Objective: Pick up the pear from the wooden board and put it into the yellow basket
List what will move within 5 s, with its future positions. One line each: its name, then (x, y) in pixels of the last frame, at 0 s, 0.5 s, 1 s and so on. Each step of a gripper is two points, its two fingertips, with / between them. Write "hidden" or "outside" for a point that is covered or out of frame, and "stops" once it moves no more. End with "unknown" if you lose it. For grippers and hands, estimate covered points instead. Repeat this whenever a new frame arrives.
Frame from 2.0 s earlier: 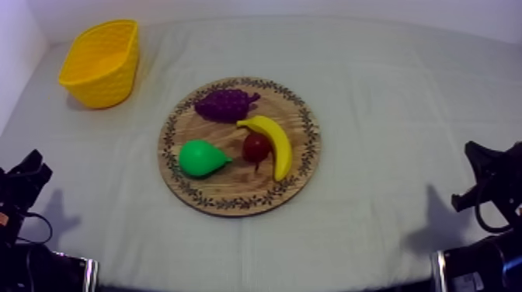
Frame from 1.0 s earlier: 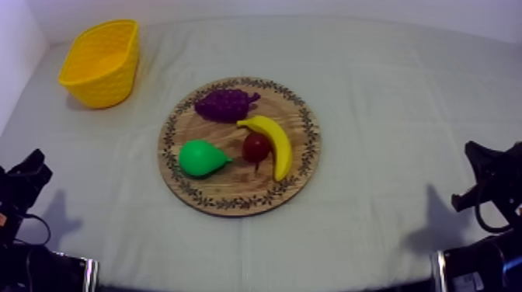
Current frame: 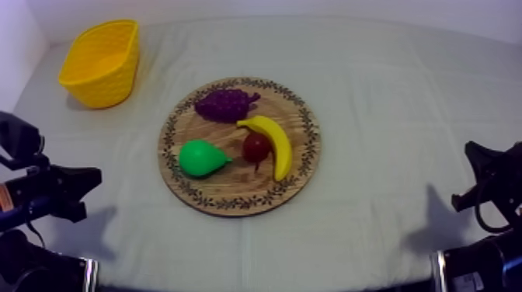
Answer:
robot's left gripper: (100, 177)/(100, 177) (114, 156)/(114, 156) (156, 130)/(156, 130) (181, 121)/(181, 121) (179, 121)/(180, 130) (169, 116)/(175, 174) (174, 129)/(181, 186) (182, 129)/(193, 178) (190, 137)/(201, 182) (195, 151)/(205, 183) (188, 149)/(198, 180)

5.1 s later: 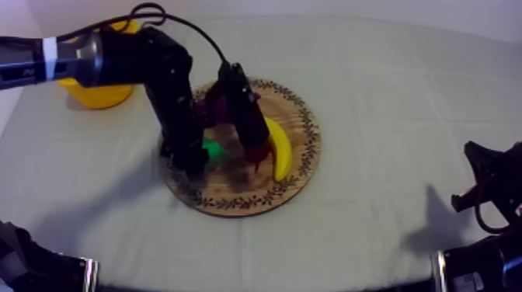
green pear: (197, 150) (201, 109) (174, 91) (149, 72) (130, 46) (112, 42) (94, 38) (76, 33) (91, 52) (102, 61) (104, 59)
robot's left gripper: (187, 144)/(198, 175) (183, 107)/(196, 140) (153, 78)/(178, 102) (141, 85)/(178, 91) (117, 58)/(151, 57) (77, 27)/(107, 22) (63, 27)/(89, 21) (67, 44)/(92, 39) (82, 58)/(106, 55) (85, 66)/(117, 62) (78, 65)/(114, 61)

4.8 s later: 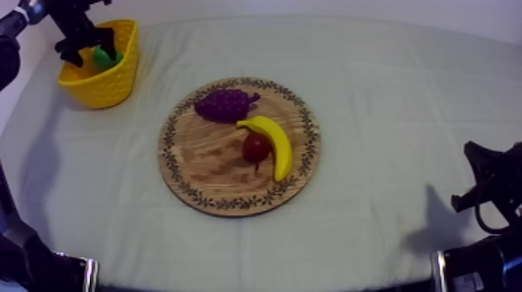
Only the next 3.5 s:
robot's left gripper: (81, 69)/(116, 64) (72, 57)/(108, 53) (50, 55)/(85, 48) (30, 75)/(53, 70) (16, 77)/(30, 78) (18, 119)/(26, 120) (29, 140)/(29, 140) (37, 157)/(37, 157)

